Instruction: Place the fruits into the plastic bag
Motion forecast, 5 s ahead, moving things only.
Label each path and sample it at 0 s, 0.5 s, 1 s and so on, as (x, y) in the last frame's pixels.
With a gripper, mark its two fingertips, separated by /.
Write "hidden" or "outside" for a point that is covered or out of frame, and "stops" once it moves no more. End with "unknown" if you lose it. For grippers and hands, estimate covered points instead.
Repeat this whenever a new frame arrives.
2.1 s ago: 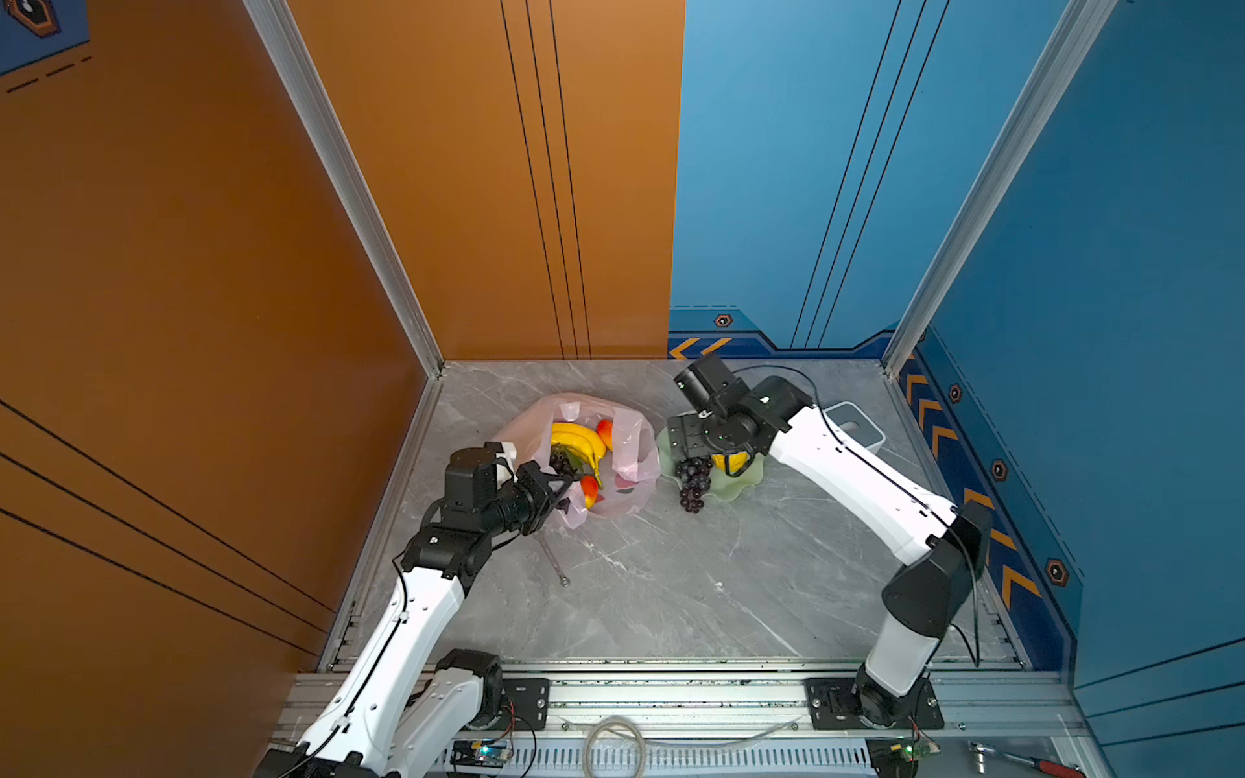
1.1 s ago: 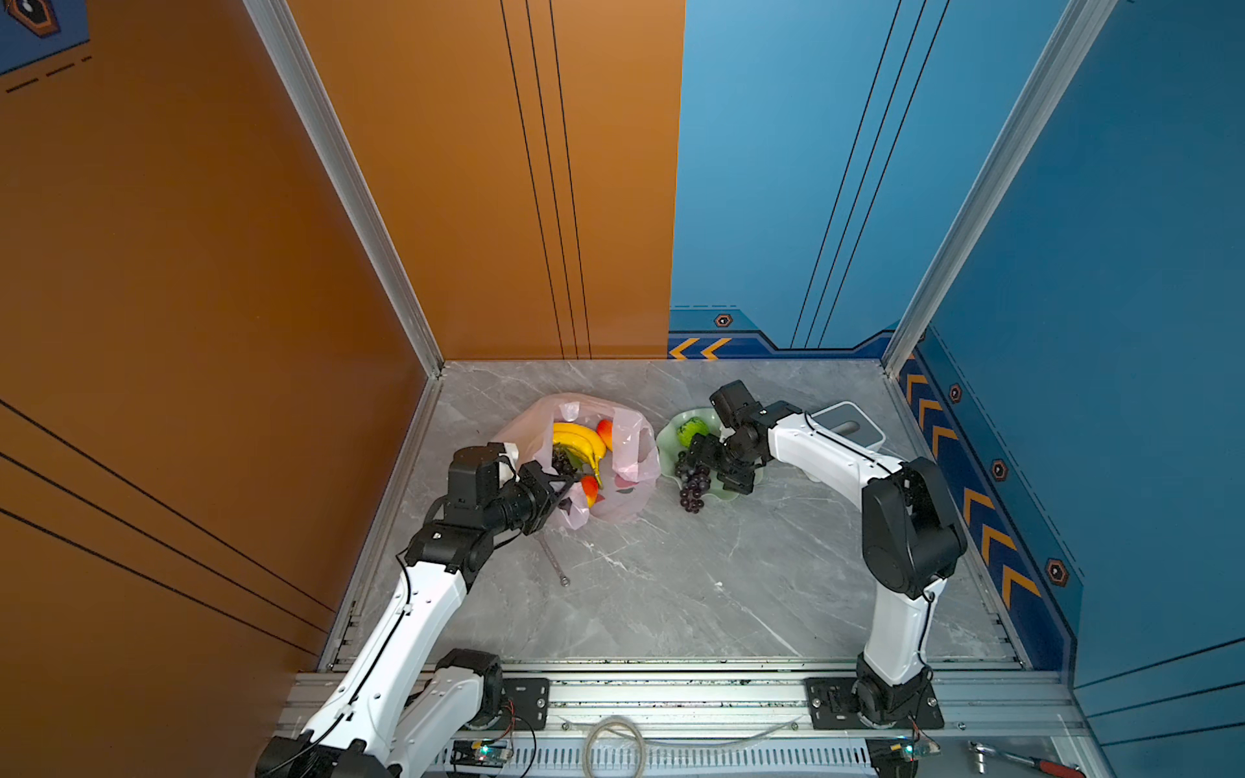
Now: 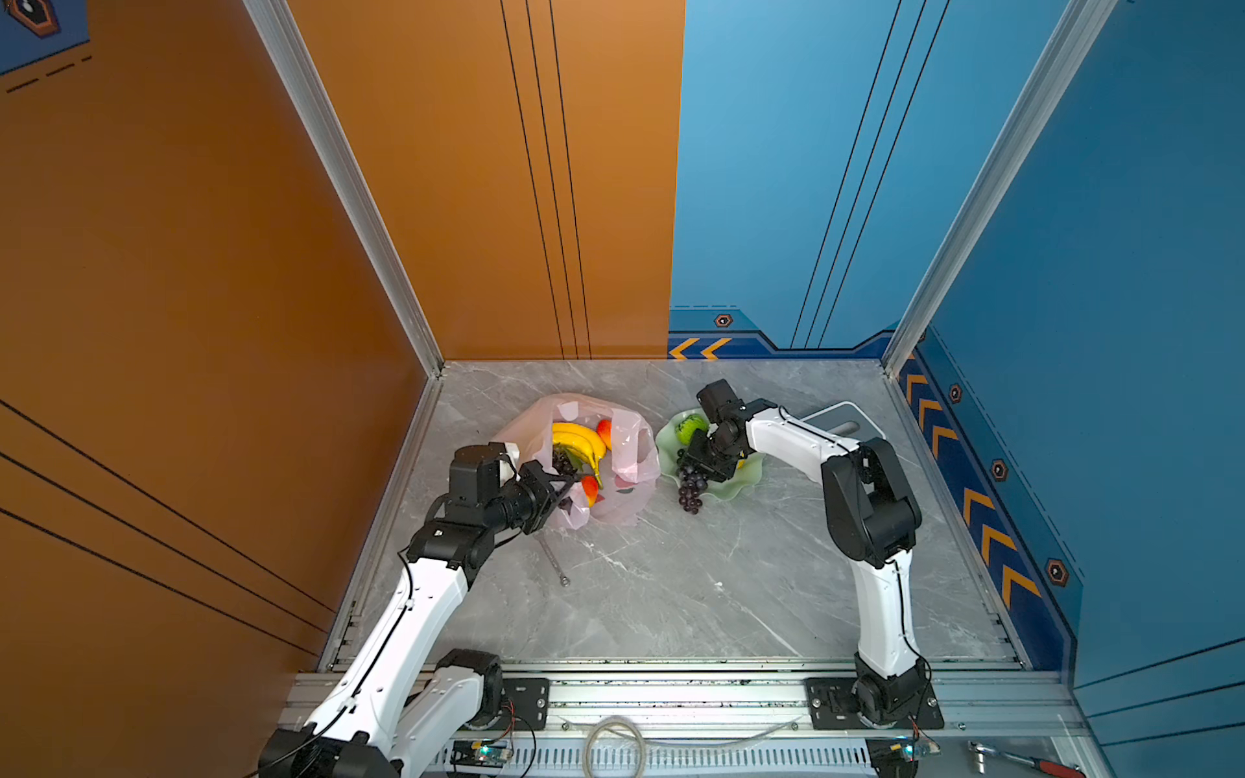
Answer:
purple grape bunch: (691, 482) (689, 478) (693, 470) (693, 462) (701, 453) (709, 432) (706, 409) (659, 403) (607, 429) (586, 461) (590, 465)
round yellow fruit: (733, 457) (731, 455) (729, 453) (726, 451) (727, 444) (730, 438) (728, 431) (722, 427) (721, 428) (723, 428) hidden
robot's right gripper: (683, 465)/(702, 476) (688, 460)/(700, 467) (691, 445)/(700, 455) (694, 428)/(700, 438) (701, 425)/(704, 431) (708, 404)/(711, 410) (710, 395)/(712, 400) (664, 361)/(667, 367) (582, 416)/(585, 421) (568, 437)/(572, 441) (584, 433)/(588, 438)

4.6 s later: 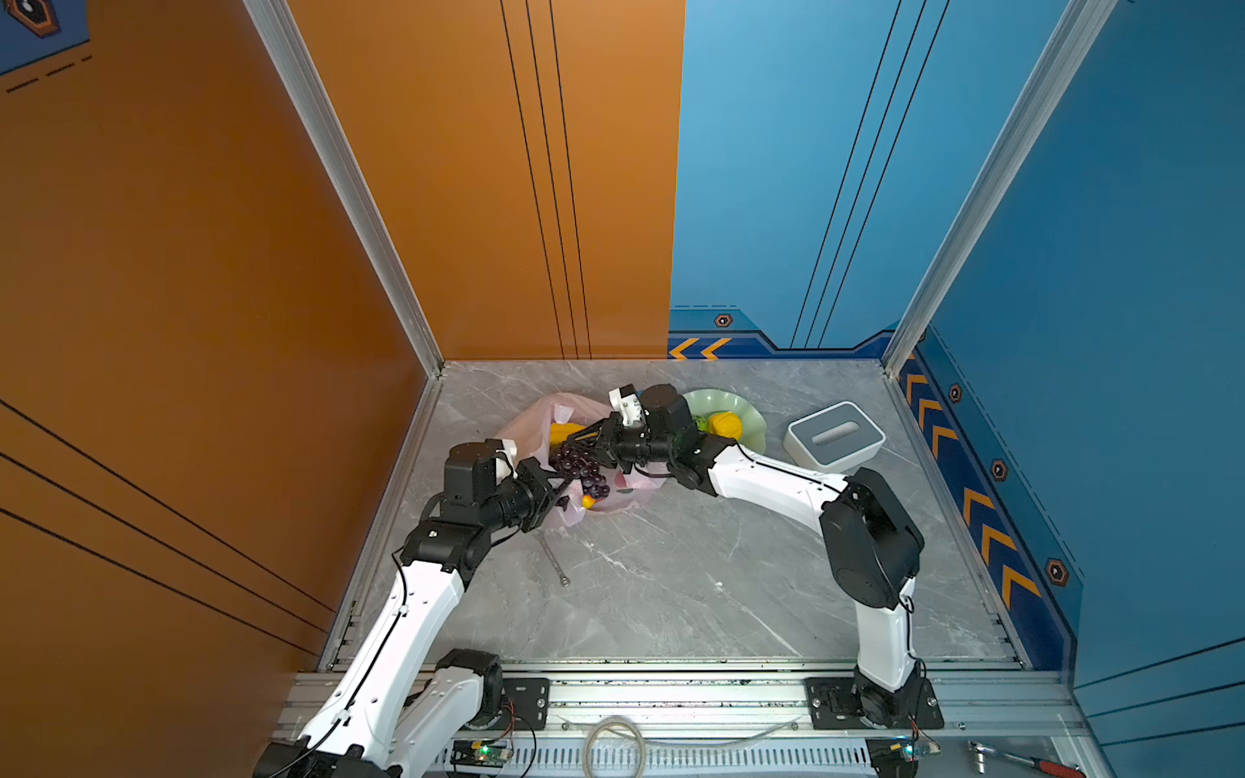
purple grape bunch: (582, 467) (592, 465) (602, 463) stops
robot's right gripper: (570, 440)/(574, 445) (590, 429)/(596, 436) (597, 433)/(632, 449) (613, 406)/(656, 412) (731, 381)/(778, 395) (747, 412)/(795, 428) (718, 421)/(763, 432) (709, 429)/(749, 431) (710, 428)/(744, 429) stops

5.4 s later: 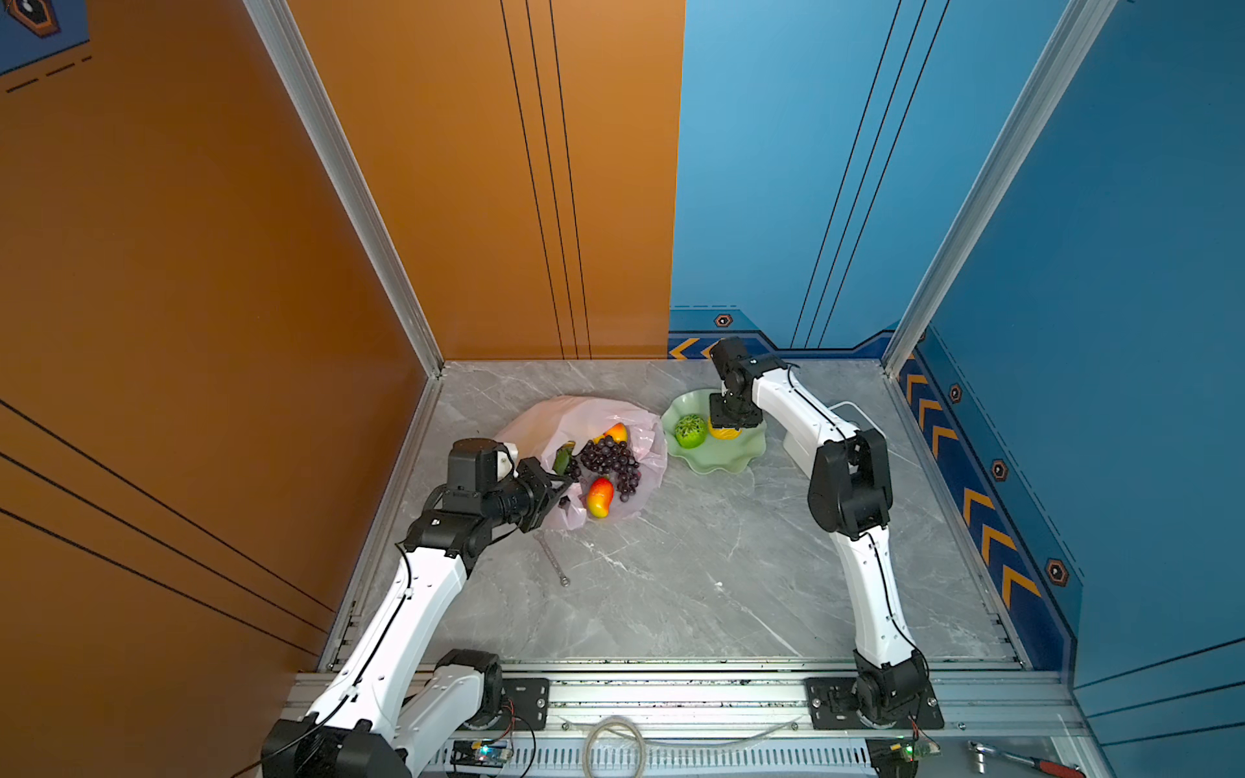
round yellow fruit: (724, 422) (728, 406) (718, 409) (667, 431) (605, 471) (570, 466) (568, 461) (576, 455) (582, 449) (576, 445) (572, 440)
robot's right gripper: (718, 423)/(738, 423) (725, 405)/(746, 406) (719, 409)/(737, 418) (678, 423)/(686, 439) (595, 473)/(605, 488) (559, 445)/(567, 461) (557, 436)/(565, 451) (567, 415)/(578, 428) (564, 392)/(580, 412) (560, 404)/(587, 431) (557, 409)/(587, 436)

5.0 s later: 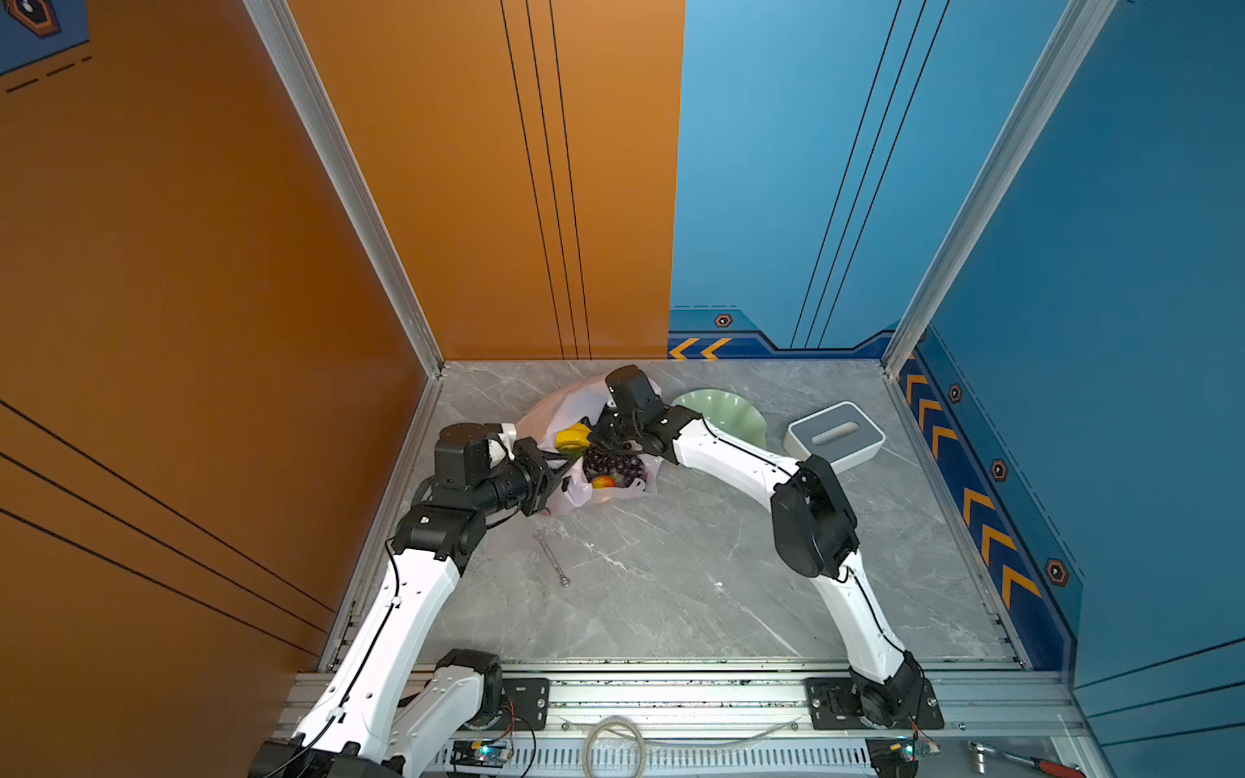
robot's right gripper: (557, 409)/(587, 436) (568, 447)/(606, 469) (610, 474)/(657, 482) (657, 494)/(706, 489) (738, 483)/(791, 473) (782, 420)/(841, 415) (731, 396)/(779, 403) (693, 410)/(733, 427) (684, 414)/(716, 436) (683, 417)/(710, 440) (681, 420)/(700, 436)

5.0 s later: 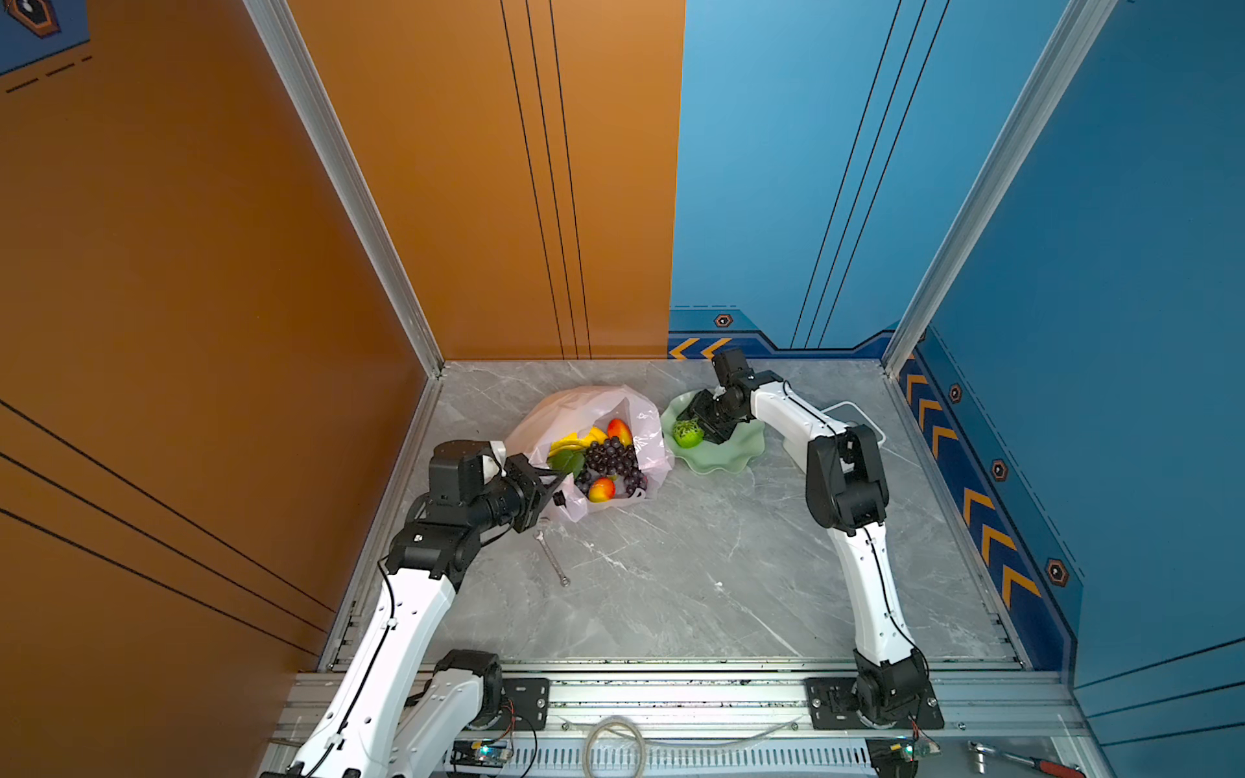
bumpy green fruit: (687, 434) (689, 436) (706, 422) (724, 410) (677, 431) (629, 451) (597, 457) (595, 447) hidden hidden hidden
robot's right gripper: (681, 420)/(700, 436) (684, 421)/(700, 437) (702, 410)/(713, 429) (723, 396)/(727, 417) (696, 393)/(700, 415) (603, 452)/(616, 468) (587, 442)/(608, 447) (578, 417)/(601, 415) (579, 411)/(602, 407) (582, 403)/(605, 400) (585, 400)/(618, 396)

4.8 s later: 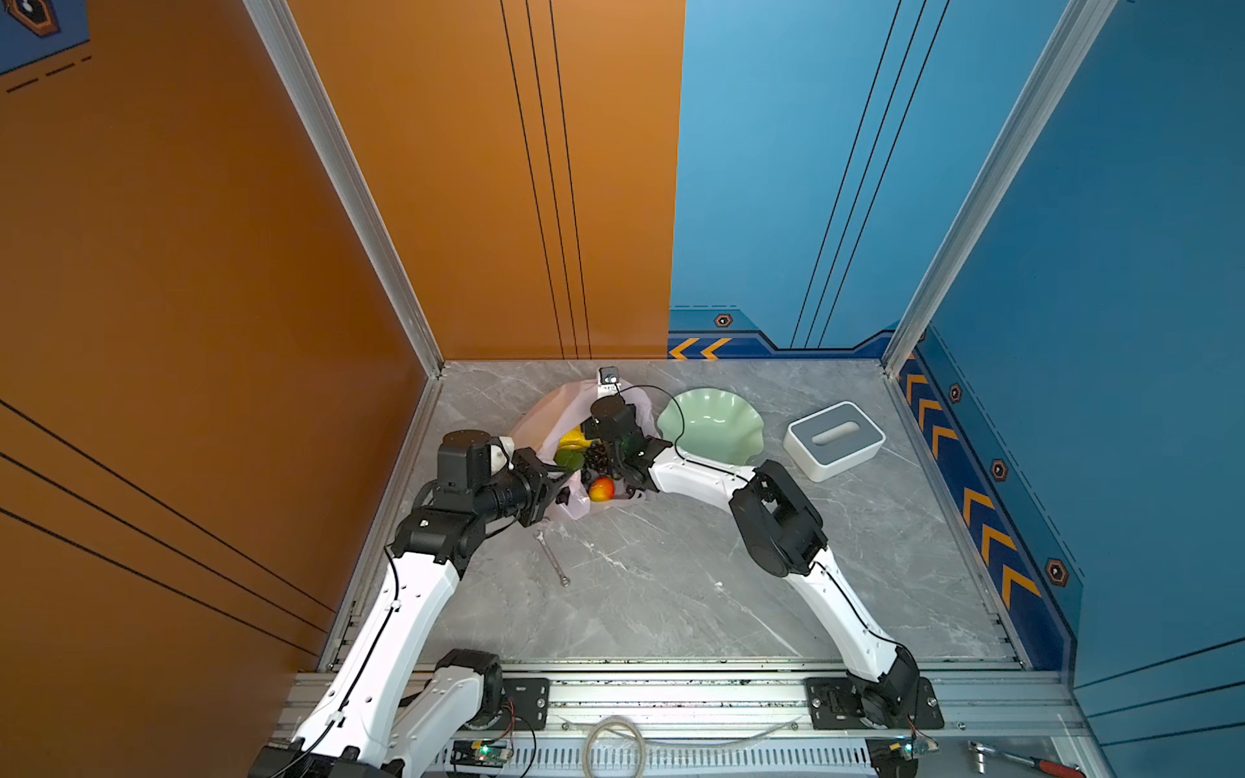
round yellow fruit: (570, 445) (572, 445) (570, 447) (568, 449) (566, 451) (565, 452) (564, 453) (564, 453) hidden hidden (580, 418)
robot's left gripper: (573, 472)/(573, 471) (576, 473)/(576, 473) (572, 471)/(572, 471) (571, 473)/(571, 473) (571, 472)/(571, 472) (570, 475)/(570, 475) (569, 475)/(569, 475) (568, 475)/(568, 475) (568, 475)/(568, 474) (564, 472)/(564, 472) (540, 436)/(540, 436)
robot's right gripper: (585, 399)/(613, 395) (585, 401)/(619, 397) (579, 393)/(607, 398) (603, 441)/(631, 450) (669, 498)/(704, 490) (678, 475)/(721, 451) (656, 464)/(696, 445) (656, 461)/(688, 449) (664, 462)/(682, 456) (668, 458)/(669, 458) (631, 376)/(631, 376)

